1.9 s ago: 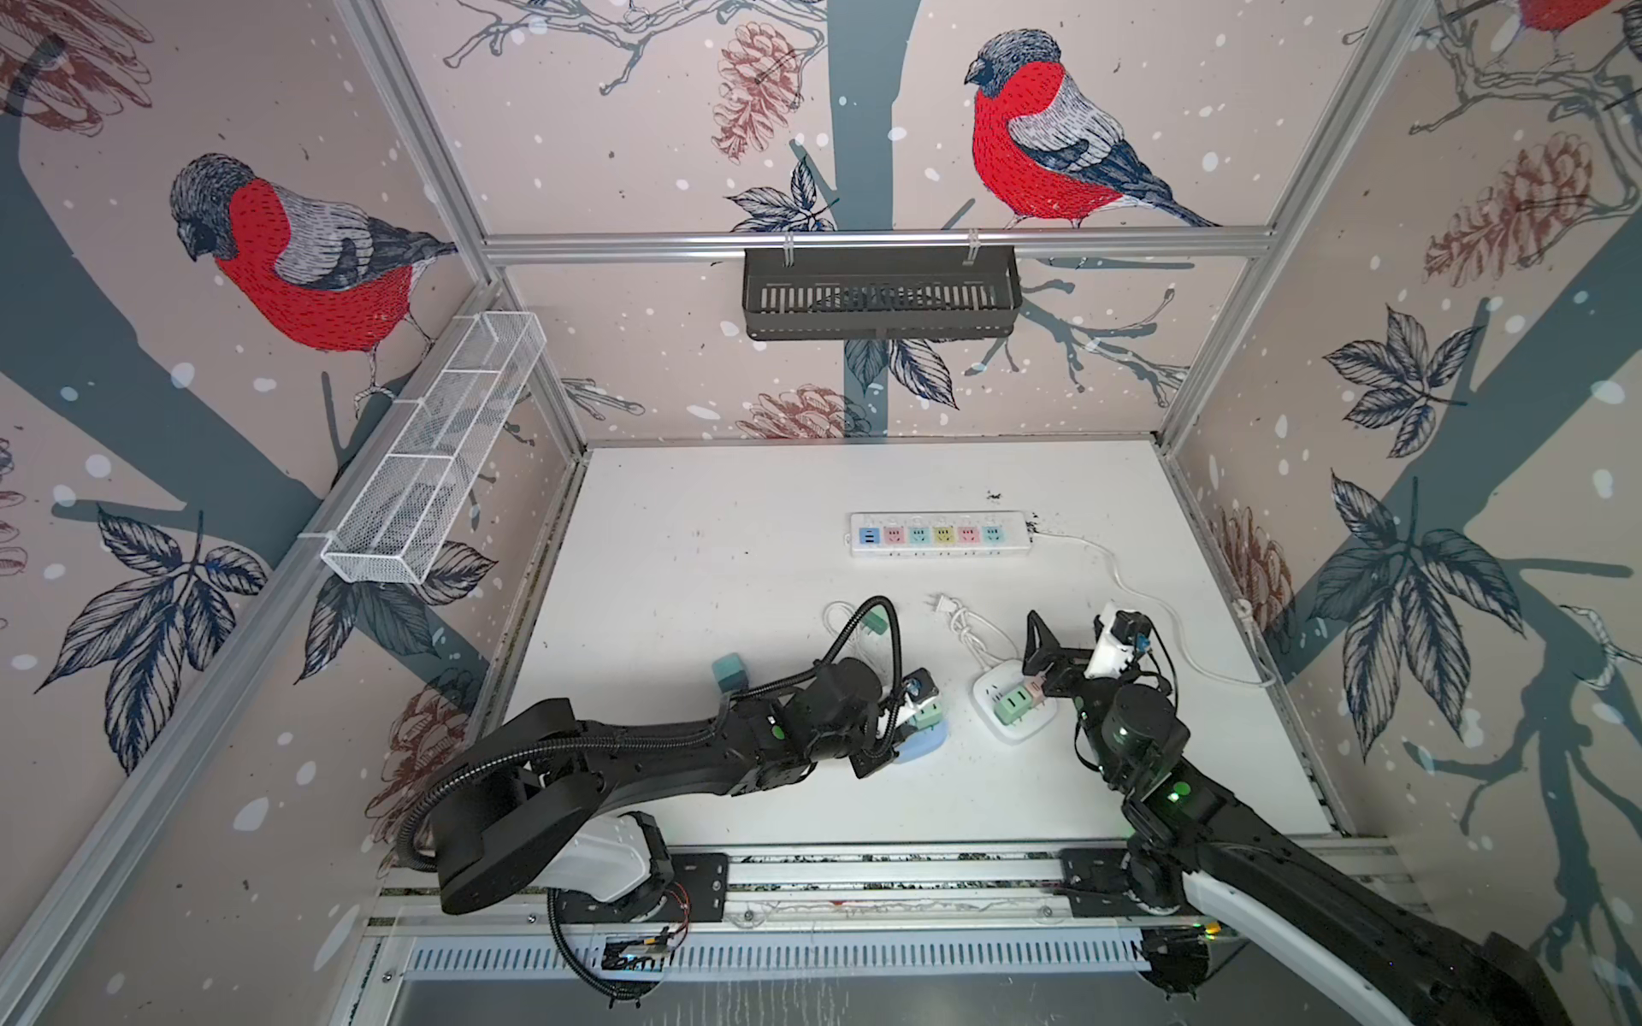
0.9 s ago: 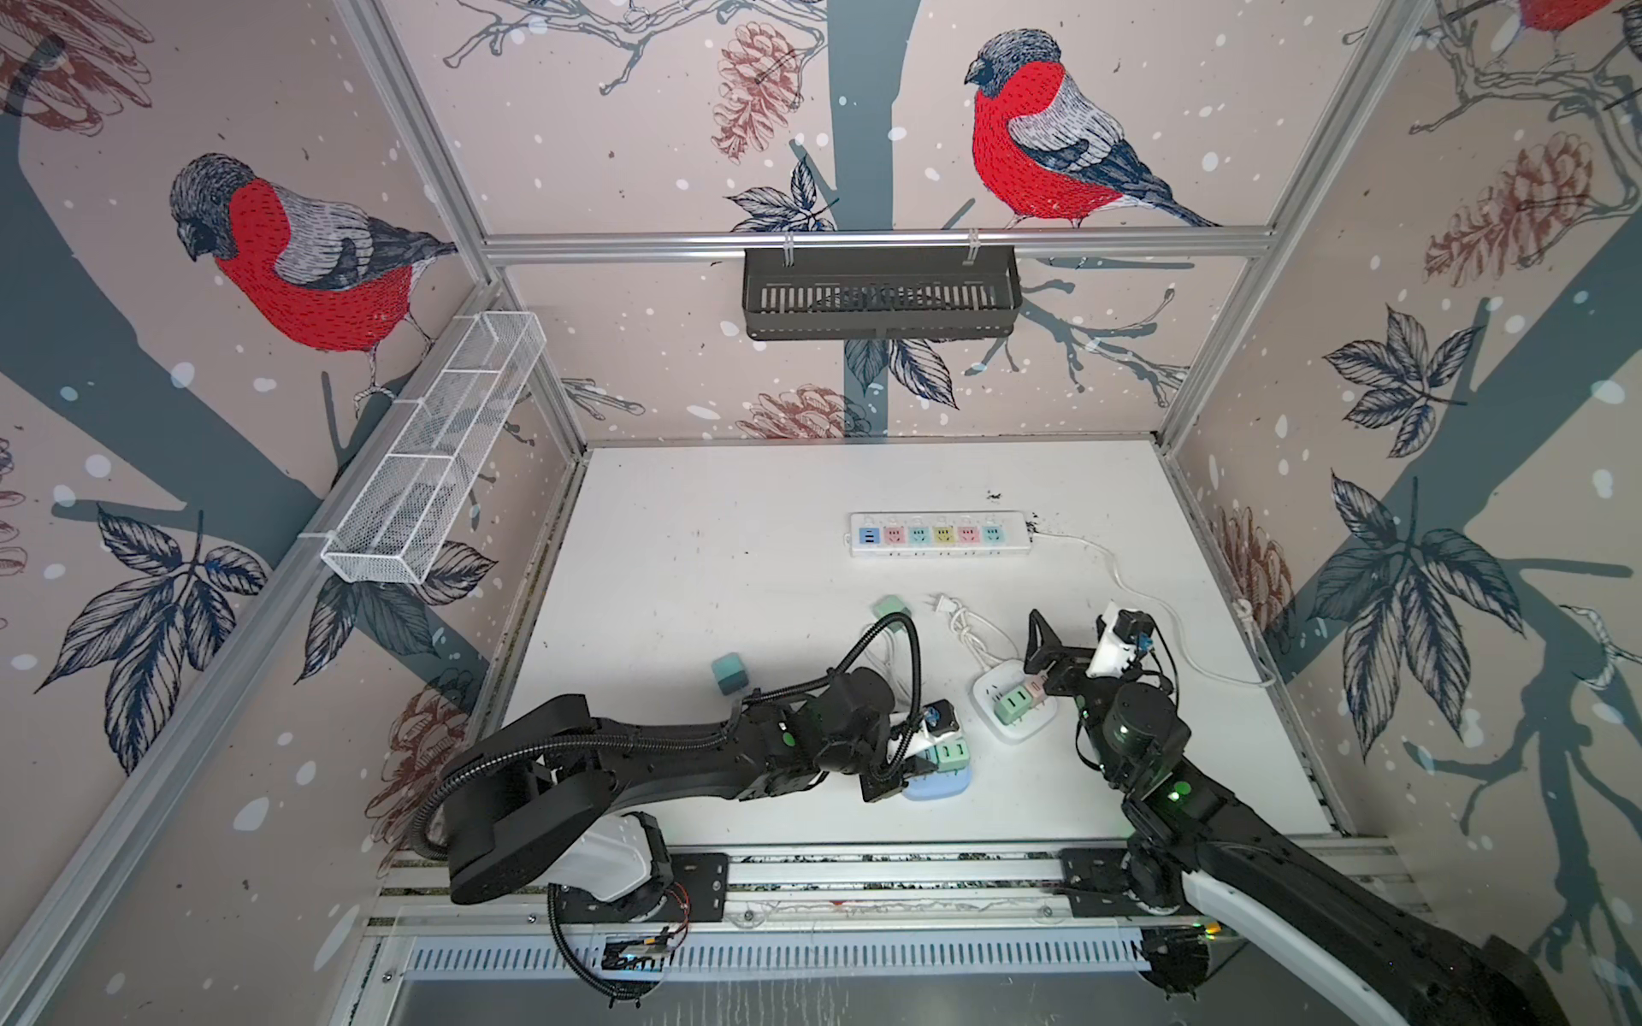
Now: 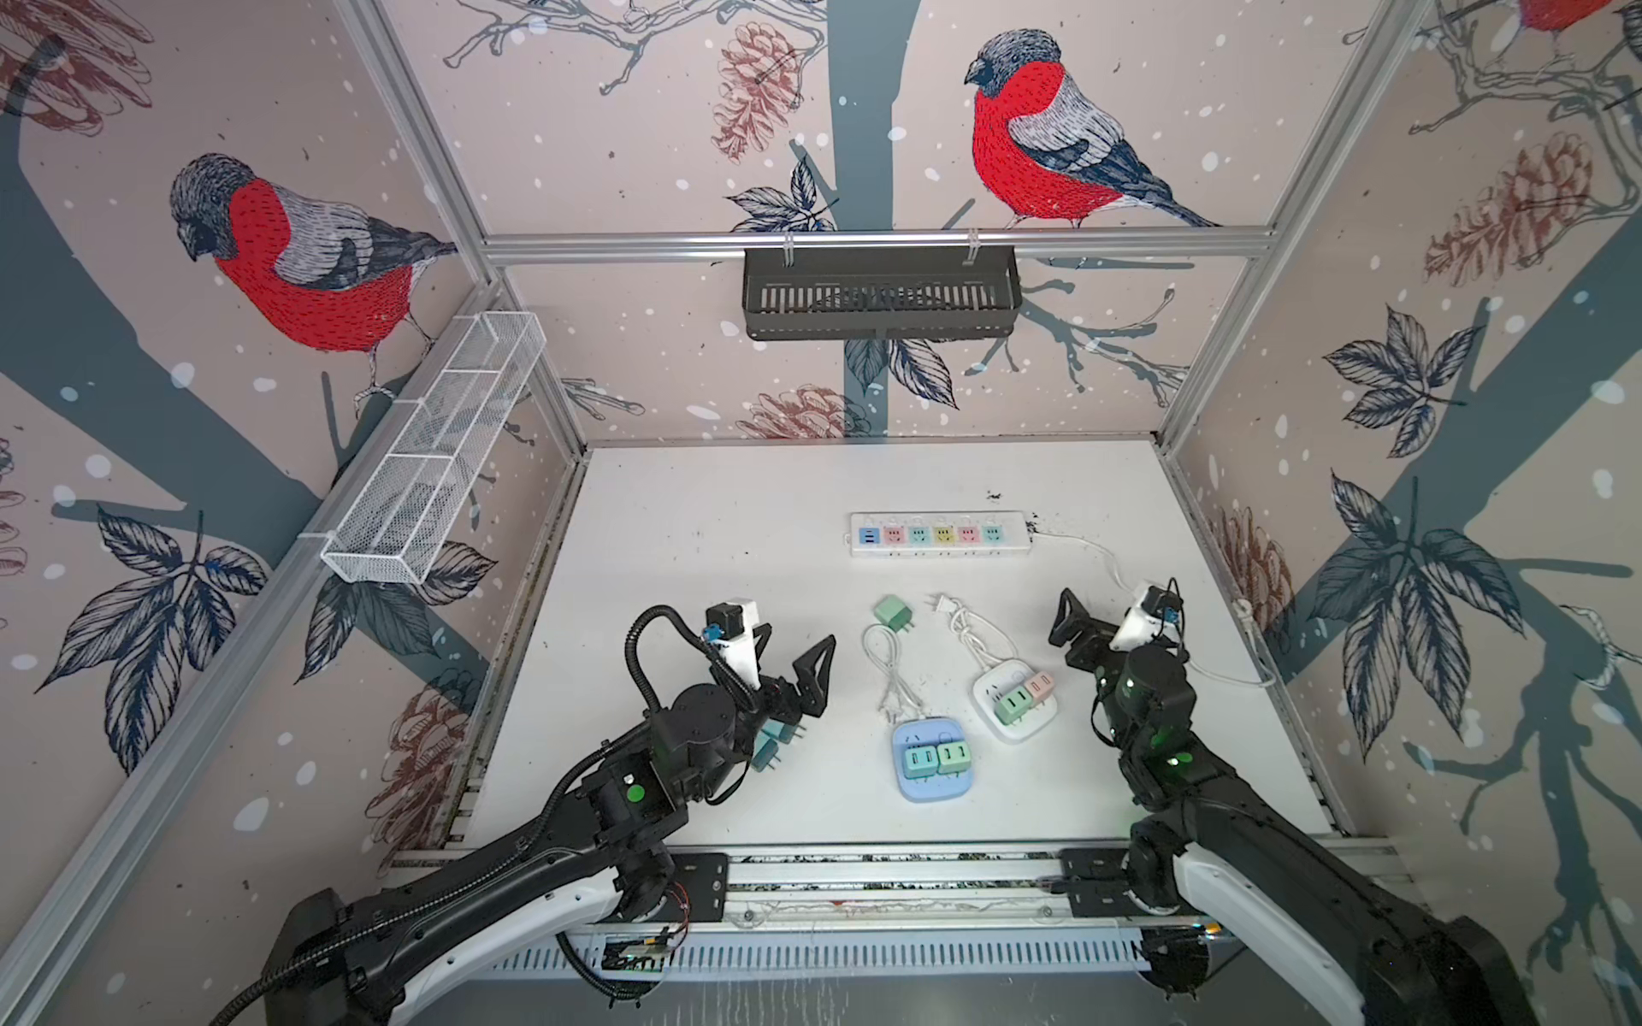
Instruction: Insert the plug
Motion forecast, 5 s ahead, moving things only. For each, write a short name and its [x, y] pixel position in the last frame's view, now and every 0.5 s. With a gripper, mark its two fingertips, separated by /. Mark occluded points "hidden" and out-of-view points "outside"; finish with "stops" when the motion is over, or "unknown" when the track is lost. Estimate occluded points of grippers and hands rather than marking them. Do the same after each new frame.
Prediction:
long white power strip: [939, 534] [939, 534] [939, 534] [937, 534] [933, 534] [927, 538] [904, 563] [881, 583] stops
left gripper: [831, 639]/[767, 626] [785, 546]/[734, 562] [839, 536]/[821, 517] [864, 533]/[857, 509] [873, 536]/[868, 510] [873, 544]/[868, 518] [851, 584]/[846, 553] [827, 603]/[821, 570] [801, 605]/[790, 579] [769, 611]/[745, 609] [737, 617]/[699, 639]
right gripper: [1065, 590]/[1129, 600] [1047, 562]/[1052, 531] [1023, 540]/[1026, 514] [1008, 535]/[1011, 509] [997, 534]/[1002, 508] [989, 537]/[993, 511] [967, 556]/[967, 530] [940, 577]/[937, 548] [915, 588]/[912, 558] [899, 614]/[904, 588] [884, 641]/[895, 618]

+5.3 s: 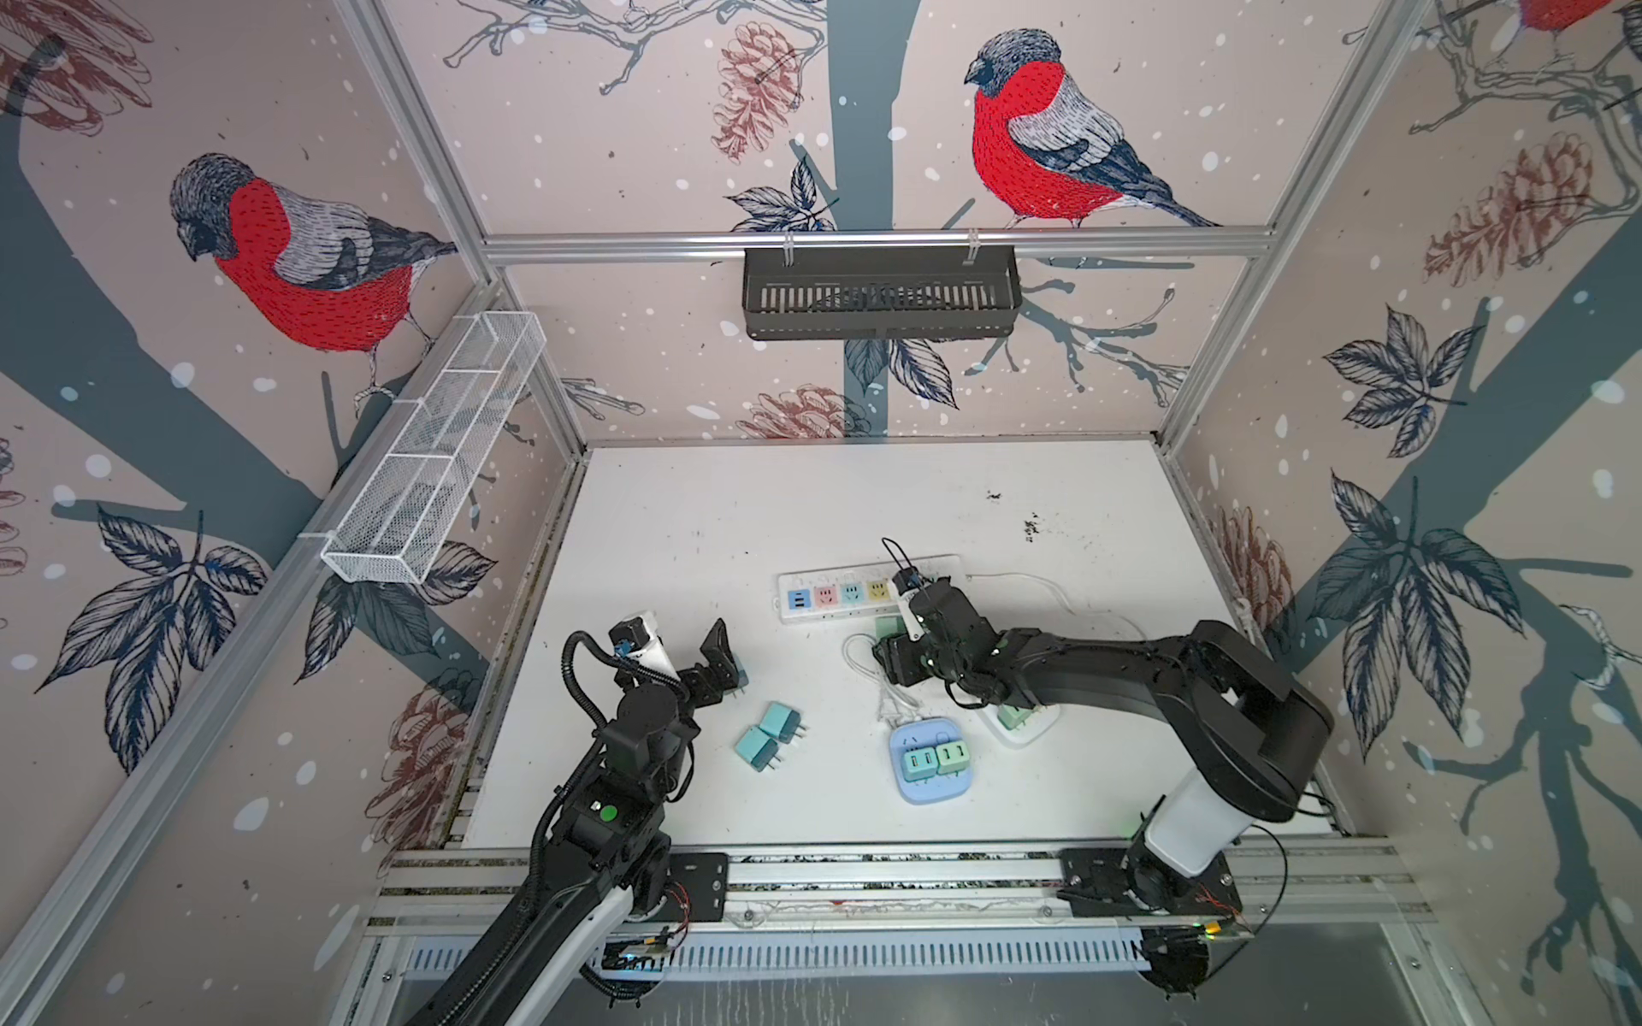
green plug adapter: [890, 628] [892, 628] [893, 628] hidden [898, 659] [899, 659] hidden hidden hidden [961, 636] [956, 656]
left gripper: [718, 621]/[672, 657] [717, 619]/[671, 657] [716, 618]/[670, 657] [716, 618]/[670, 657] [716, 618]/[670, 657] [716, 618]/[670, 657] [716, 618]/[670, 657] [716, 620]/[671, 657] [752, 621]/[712, 637] [829, 638]/[793, 621] [917, 677]/[882, 649]
right gripper: [875, 657]/[890, 636] [879, 651]/[883, 625] [884, 652]/[878, 622] [892, 675]/[882, 644] [899, 682]/[903, 655] [897, 682]/[899, 652] [897, 677]/[892, 642] [904, 673]/[898, 637] [922, 658]/[933, 631] [943, 644]/[976, 627] [938, 667]/[970, 643]

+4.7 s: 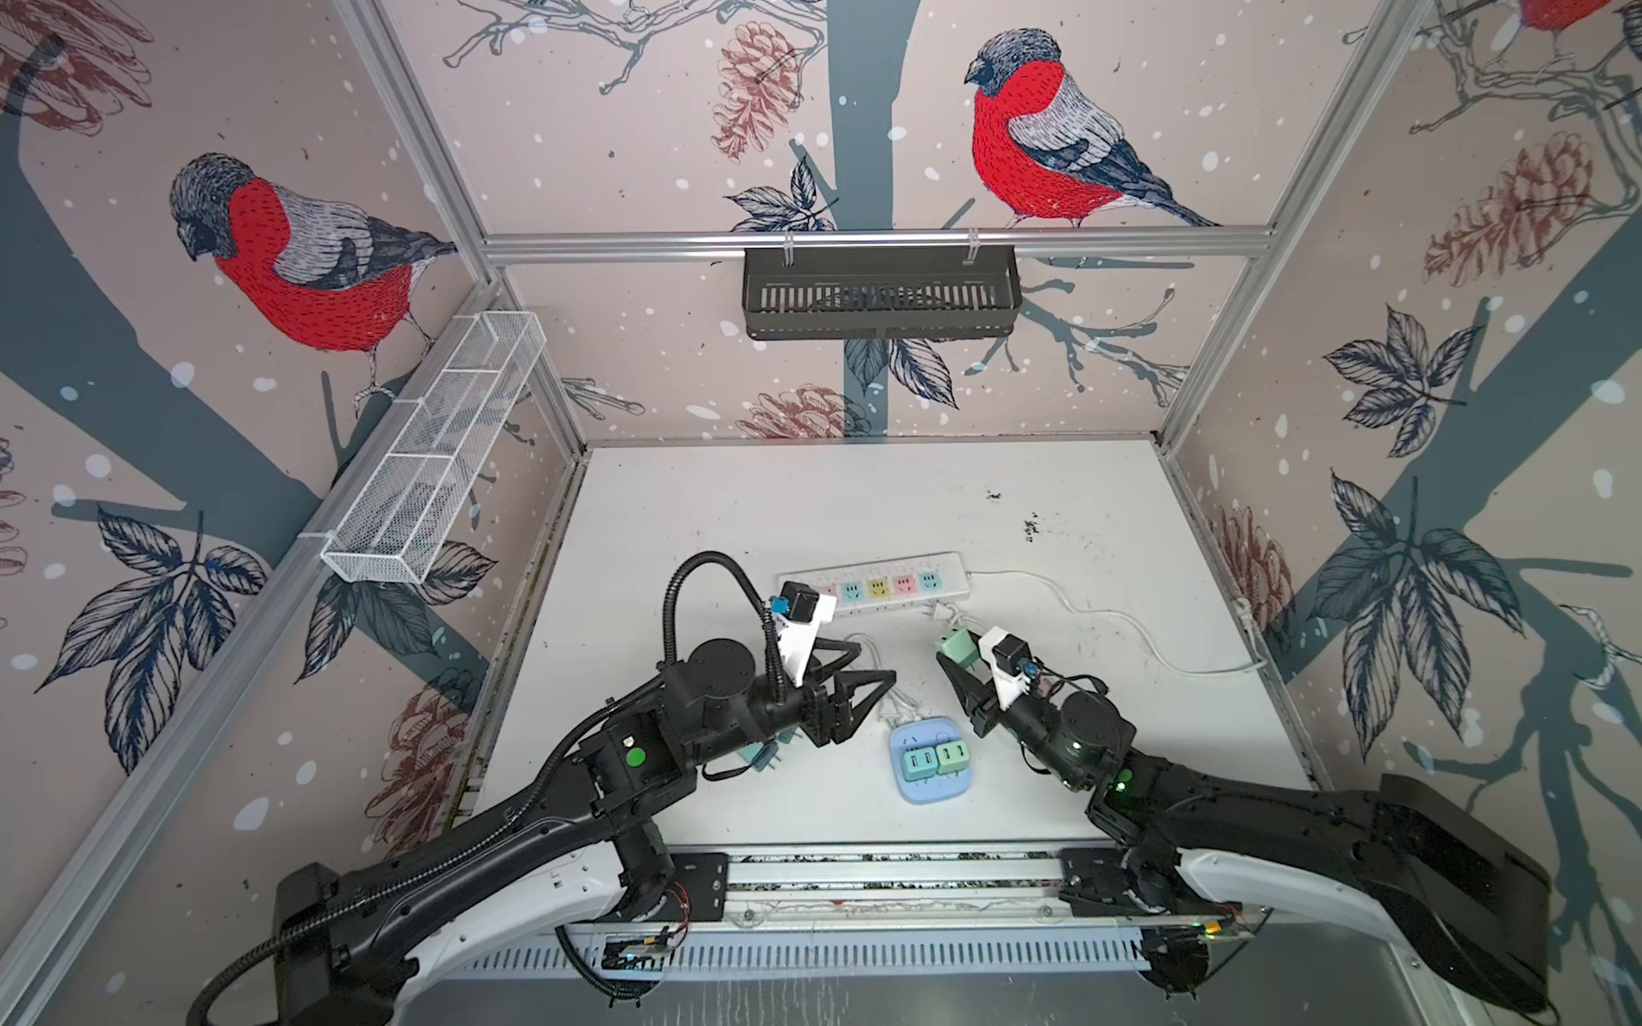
green plug adapter: [957, 646] [955, 665] [954, 673] [943, 665] [883, 618] hidden hidden hidden hidden hidden hidden
left gripper: [895, 677]/[859, 646] [936, 677]/[903, 651] [961, 685]/[936, 660] [954, 675]/[936, 653] [903, 623]/[883, 608] [884, 635]/[869, 617] [900, 621]/[890, 600] [921, 598]/[911, 578] [937, 582]/[925, 563] stops
right gripper: [939, 657]/[972, 636] [937, 677]/[968, 650] [942, 688]/[968, 657] [946, 688]/[976, 651] [957, 664]/[1008, 623] [1037, 607]/[1096, 623] [1039, 600]/[1101, 616] stops

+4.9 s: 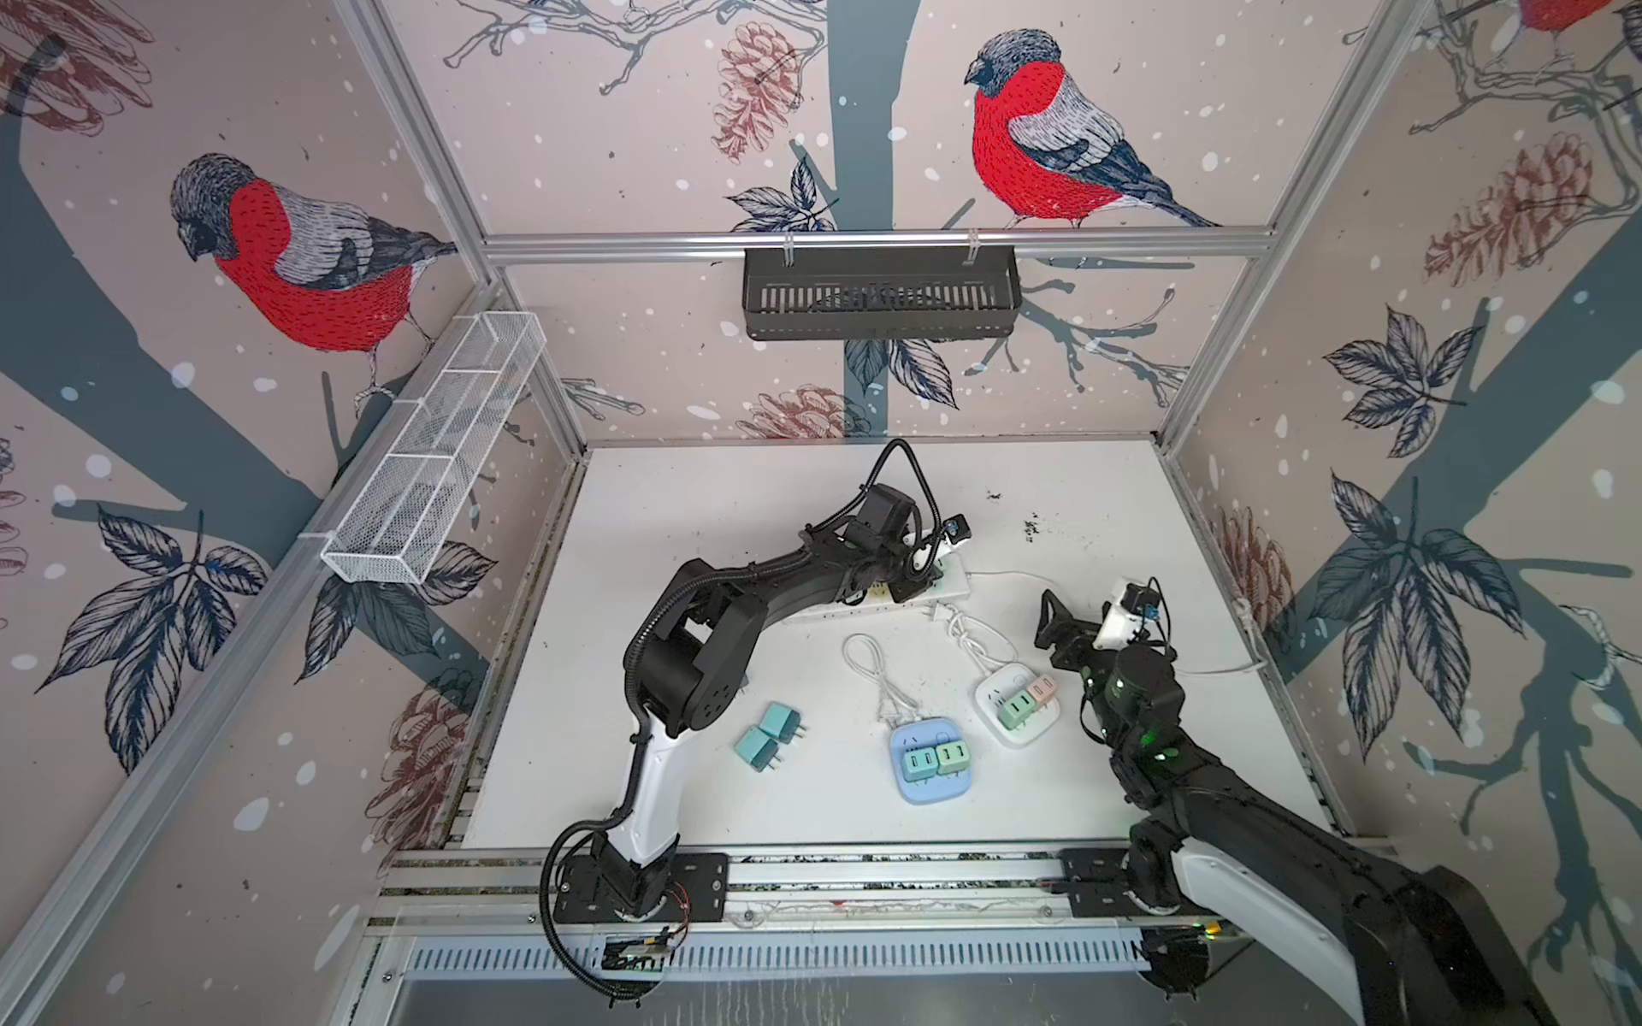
left gripper: [939, 580]/[926, 562] [939, 575]/[924, 557] [941, 576]/[924, 550] [943, 577]/[924, 544] [877, 599]/[839, 578] [778, 611]/[721, 617] [722, 605]/[667, 631] [706, 623]/[654, 662] [693, 626]/[639, 659] [681, 626]/[626, 656] [674, 621]/[616, 649]
right gripper: [1047, 590]/[1108, 608] [1047, 590]/[1108, 608] [1047, 590]/[1108, 608] [1047, 590]/[1108, 608] [1047, 590]/[1108, 608] [1040, 590]/[1100, 606] [991, 602]/[1047, 606] [895, 634]/[944, 616] [818, 690]/[852, 664] [793, 719]/[817, 692] [776, 736]/[794, 708]

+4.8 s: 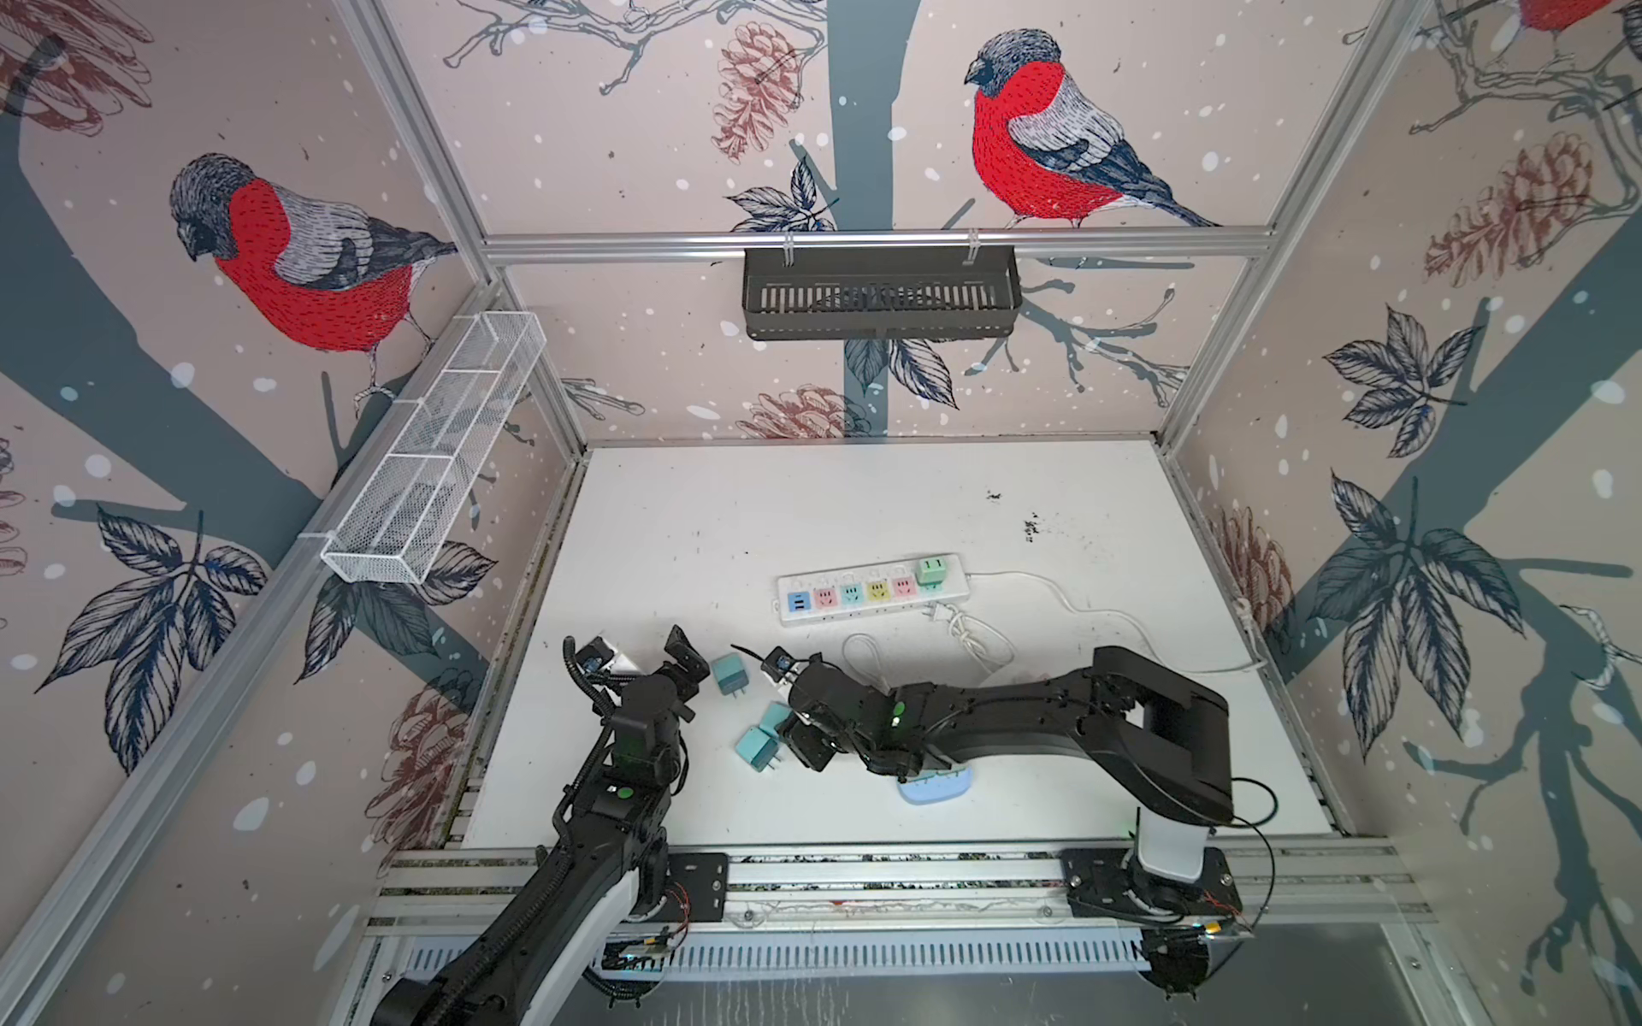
teal plug adapter: [780, 723] [780, 722] [780, 721] [818, 626] [833, 597] [851, 582] [884, 577] [907, 591] [911, 600] [921, 607] [926, 611]
left gripper: [675, 626]/[618, 654] [673, 613]/[612, 641] [672, 600]/[606, 628] [714, 558]/[666, 576] [722, 550]/[681, 565] [739, 548]/[698, 565] [776, 551]/[729, 564] [806, 556]/[754, 553] [857, 567]/[806, 544] [890, 589]/[842, 561] [921, 621]/[878, 585]
right gripper: [777, 736]/[795, 708] [775, 735]/[793, 708] [772, 734]/[790, 708] [809, 641]/[831, 613] [822, 612]/[846, 584] [837, 598]/[865, 568] [869, 594]/[900, 561] [892, 606]/[922, 576] [895, 616]/[926, 587] [905, 624]/[936, 595] [913, 631]/[942, 600]

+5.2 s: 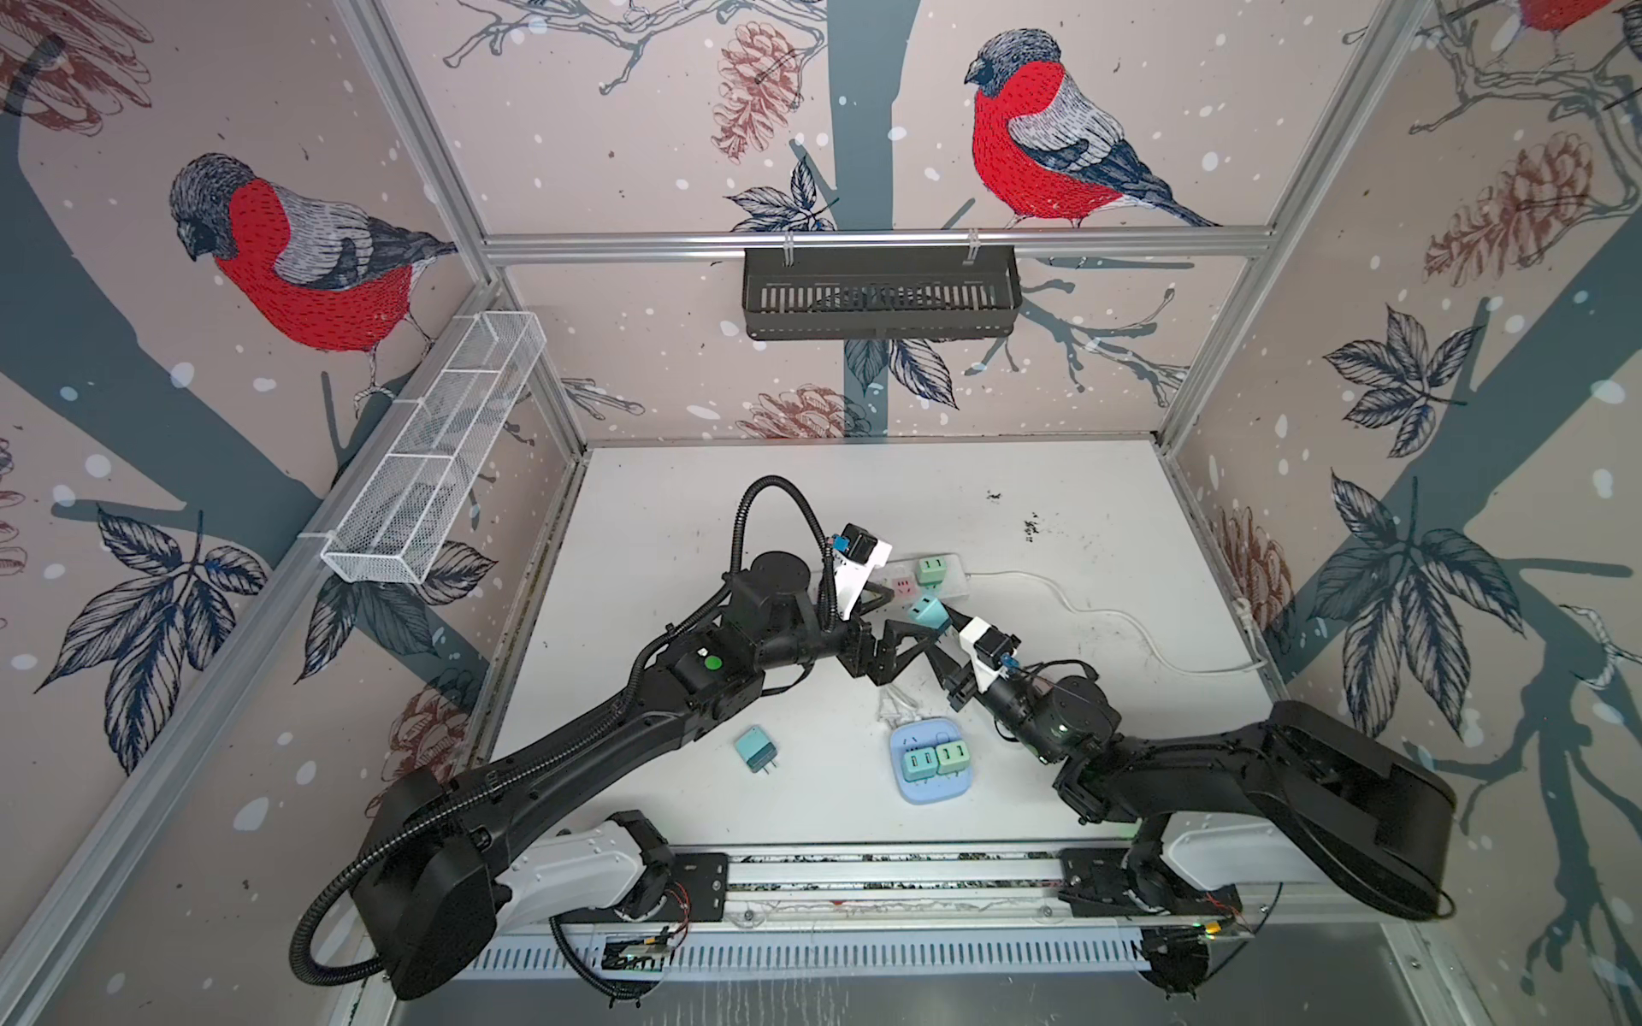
left gripper: [934, 634]/[893, 595] [939, 632]/[914, 601] [943, 631]/[935, 607] [911, 610]/[898, 593] [880, 587]/[860, 574] [891, 572]/[872, 560] [903, 557]/[885, 546] [908, 563]/[889, 550] [913, 569]/[894, 553] stops
right gripper: [916, 634]/[944, 603] [917, 638]/[945, 606] [918, 643]/[947, 610] [927, 635]/[967, 600] [945, 621]/[997, 590] [987, 595]/[1042, 589] [1029, 569]/[1088, 587] stops

